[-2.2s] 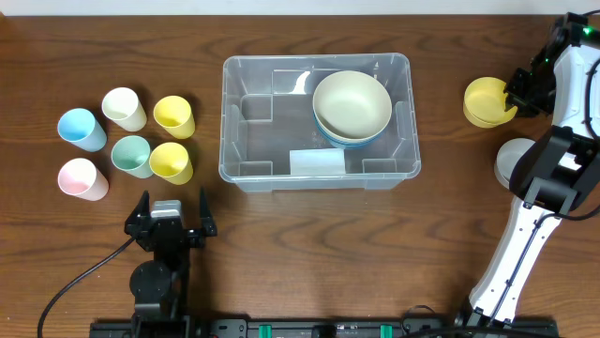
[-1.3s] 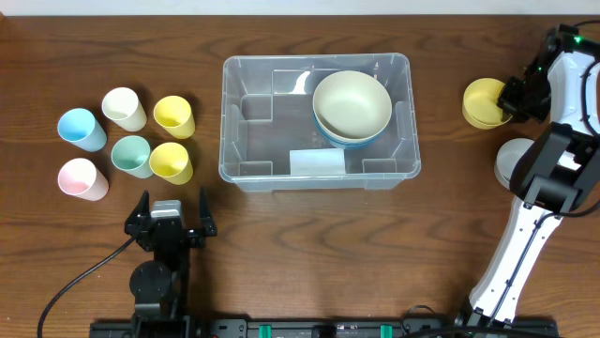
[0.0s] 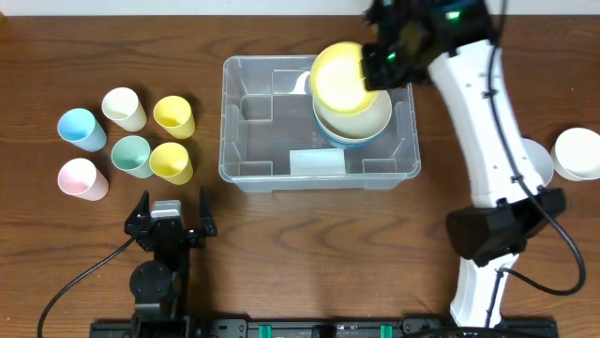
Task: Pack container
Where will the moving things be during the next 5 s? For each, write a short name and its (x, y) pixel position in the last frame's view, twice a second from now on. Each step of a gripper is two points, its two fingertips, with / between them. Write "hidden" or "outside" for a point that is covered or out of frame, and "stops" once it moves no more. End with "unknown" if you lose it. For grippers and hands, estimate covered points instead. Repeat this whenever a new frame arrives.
small yellow bowl: (345, 79) (331, 120) (321, 146) (321, 148) (318, 133) (294, 138) (282, 150) (278, 153) stops
large cream bowl nested in blue bowl: (352, 108) (352, 108) (347, 113) (344, 119) (352, 110) stops
robot's right gripper: (370, 80)/(370, 80) (356, 120)/(356, 120) (345, 145)/(345, 145) (344, 146)/(344, 146) (342, 129)/(342, 129) (318, 132)/(318, 132) (303, 143)/(303, 143) (300, 147)/(300, 147) (295, 145)/(298, 143) (290, 151)/(306, 144) (288, 137)/(305, 129)

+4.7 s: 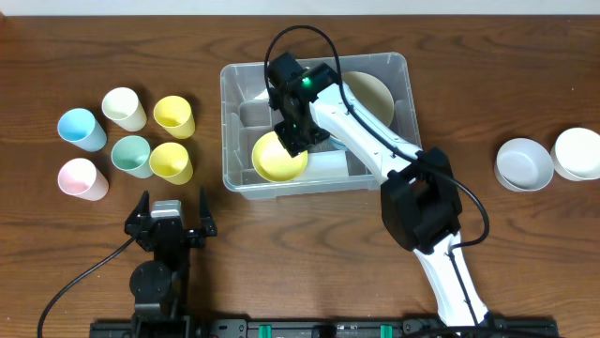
small grey bowl: (524, 165) (524, 165) (524, 165) (524, 165) (524, 165) (524, 165) (524, 165) (524, 165) (523, 165) (522, 160) (523, 136)
robot's right gripper: (291, 152)/(307, 144) (294, 111)/(314, 103) (427, 79)/(446, 81) (501, 100)/(517, 108) (524, 120)/(543, 131) (532, 159)/(553, 176) (537, 166)/(552, 185) (531, 171)/(544, 189) (526, 176)/(537, 191) (519, 188)/(526, 198) (525, 189)/(525, 189)

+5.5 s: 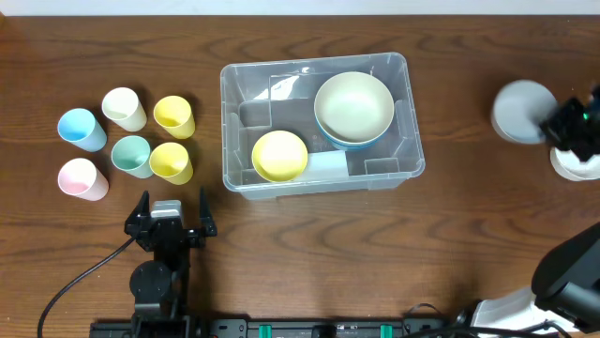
small grey bowl: (524, 112) (380, 84) (326, 111) (280, 138) (276, 153) (282, 157) stops
robot's right gripper: (541, 130)/(541, 130) (400, 90)/(400, 90) (321, 123)/(321, 123) (307, 135)/(307, 135) (292, 147)/(299, 145) (296, 147)/(296, 147) (284, 153)/(294, 150) (263, 167)/(273, 161) (260, 172)/(267, 167) (263, 172)/(267, 169) (250, 143)/(266, 131)

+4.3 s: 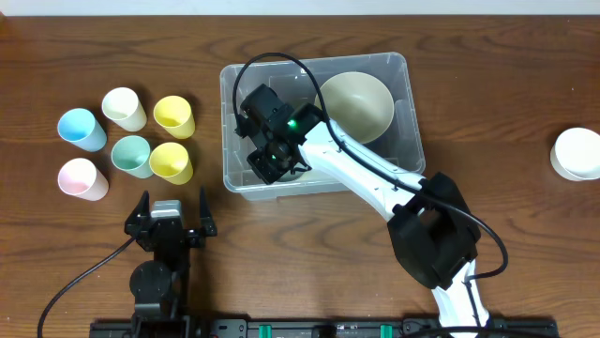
robot's right gripper: (262, 172)/(266, 169) (258, 171)/(272, 161) (303, 100)/(323, 95) (452, 89)/(469, 97) (523, 128)/(537, 139) (549, 157)/(560, 170) (579, 154)/(590, 168) (583, 176)/(592, 188) (590, 181)/(598, 196) (585, 169)/(592, 182) (579, 159)/(586, 171)

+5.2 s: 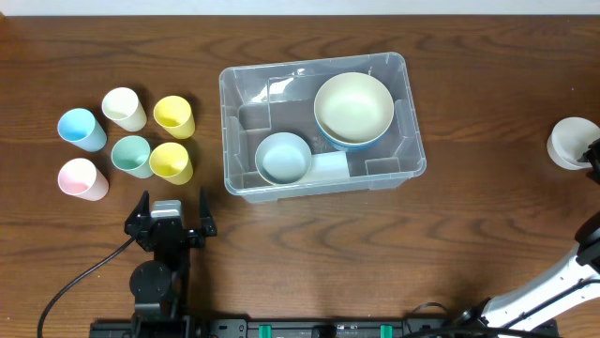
small white bowl: (575, 144) (571, 149) (556, 106) (484, 71) (347, 84) (281, 128) (279, 139) (278, 149) (281, 152) (283, 157) (283, 158)
robot's right gripper: (581, 160)/(588, 172) (574, 171)/(578, 177) (563, 165)/(563, 165) (517, 57)/(517, 57) (351, 86)/(351, 86) (294, 140)/(294, 140) (299, 142)/(299, 142) (302, 146)/(302, 146) (308, 148)/(308, 148) (303, 152)/(316, 150) (305, 155)/(319, 153)

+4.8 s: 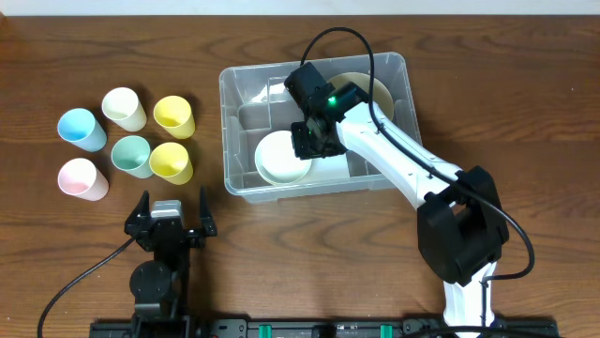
small white bowl: (283, 158) (283, 158) (283, 158) (281, 159) (282, 166) (291, 164) (299, 155) (310, 156) (316, 156) stops
robot's right gripper: (303, 152)/(317, 150) (309, 163)/(322, 161) (301, 161)/(313, 160) (304, 166)/(308, 165) (310, 168)/(310, 168) (318, 164)/(318, 164) (328, 154)/(329, 154) (339, 155)/(339, 155) (339, 156)/(345, 156) (333, 142)/(343, 141) (318, 117)/(330, 115)

